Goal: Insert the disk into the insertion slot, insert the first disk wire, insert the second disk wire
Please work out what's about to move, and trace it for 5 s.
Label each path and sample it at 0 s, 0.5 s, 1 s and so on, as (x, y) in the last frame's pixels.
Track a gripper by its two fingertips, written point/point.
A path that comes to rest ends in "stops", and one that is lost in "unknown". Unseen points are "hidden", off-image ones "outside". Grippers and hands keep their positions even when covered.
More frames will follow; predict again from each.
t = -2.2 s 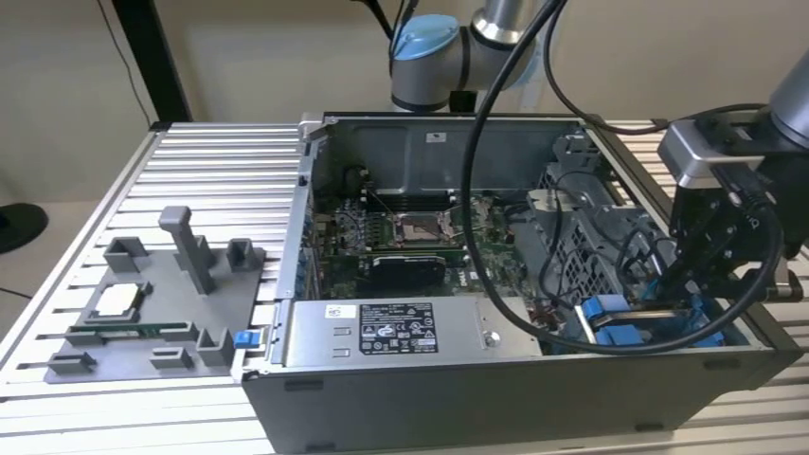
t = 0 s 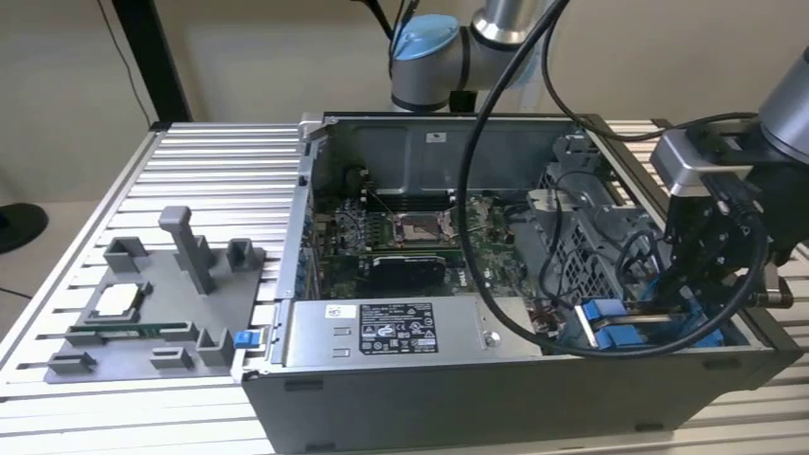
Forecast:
gripper: (669, 293)/(669, 293) (667, 295)/(667, 295) (664, 299)/(664, 299) (654, 253)/(694, 330) (666, 237)/(710, 315) (675, 223)/(722, 301) (679, 216)/(728, 295) (682, 216)/(731, 294) (693, 215)/(745, 293) (696, 210)/(747, 286) (697, 208)/(748, 283)

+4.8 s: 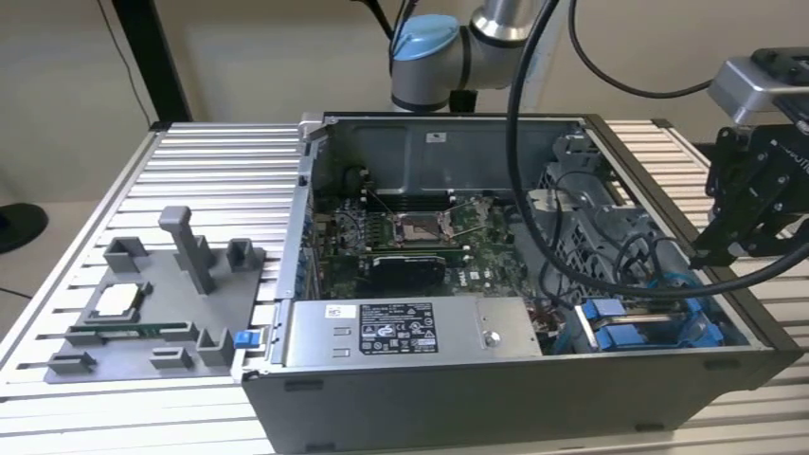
gripper: (697, 208)/(747, 283) (697, 208)/(748, 283) (695, 208)/(745, 283) (702, 210)/(753, 284) (699, 214)/(749, 288) (695, 216)/(744, 290) (693, 217)/(741, 291) (692, 218)/(741, 292) (692, 218)/(740, 292) (690, 220)/(738, 293) (688, 224)/(728, 288)

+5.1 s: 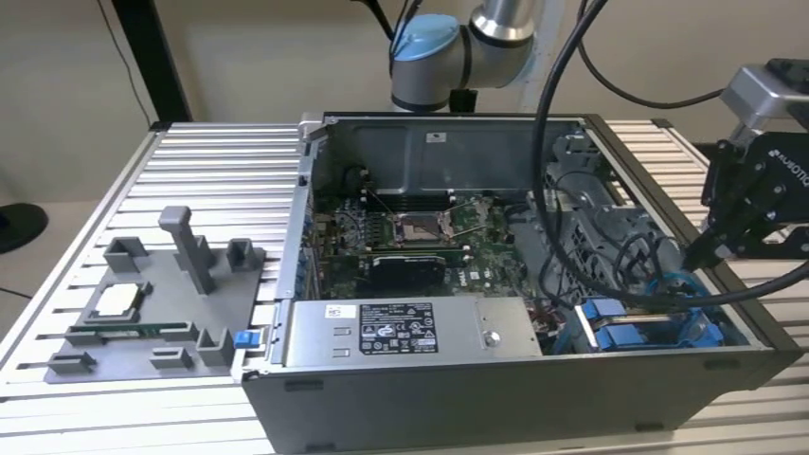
black disk power cable: (662, 252) (656, 246) (647, 244) (629, 247) (619, 250) (621, 252) (623, 254) (626, 255) (628, 257) stops
gripper: (698, 259)/(698, 259) (696, 248)/(696, 248) (677, 247)/(677, 247) (650, 250)/(650, 250) (632, 256)/(632, 256) (632, 259)/(632, 259) (648, 258)/(648, 258) (657, 259)/(657, 259) (656, 259)/(656, 259) (656, 266)/(656, 266) (645, 277)/(645, 277)

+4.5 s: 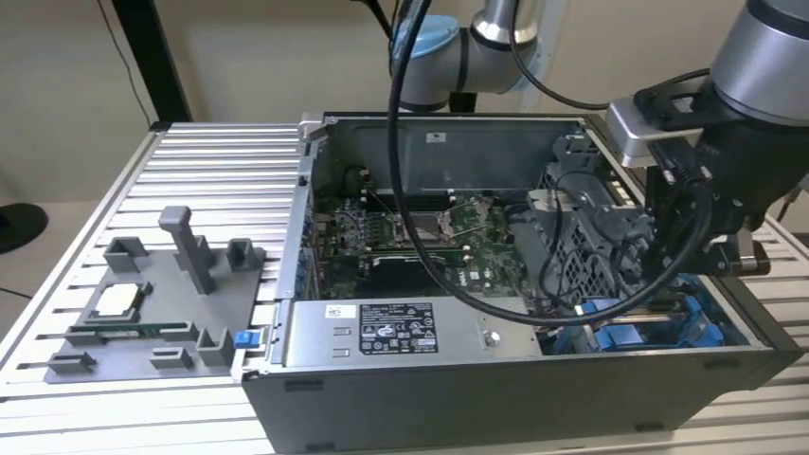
gripper: (656, 266)/(656, 266) (645, 277)/(645, 277) (649, 282)/(649, 282) (656, 285)/(656, 285) (656, 290)/(656, 290) stops

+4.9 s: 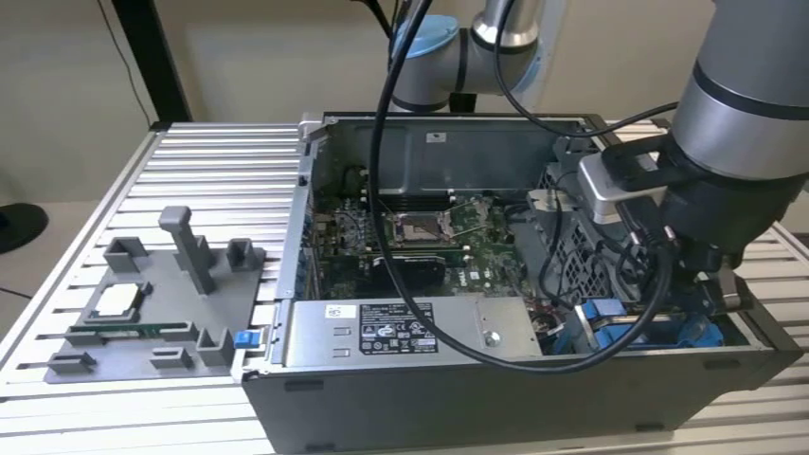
gripper: (654, 292)/(654, 292) (654, 292)/(654, 292) (654, 292)/(654, 292) (653, 292)/(653, 292) (652, 293)/(652, 293) (651, 294)/(651, 294) (649, 298)/(649, 298) (646, 293)/(651, 303) (636, 250)/(679, 329) (646, 233)/(692, 314) (657, 216)/(707, 298)

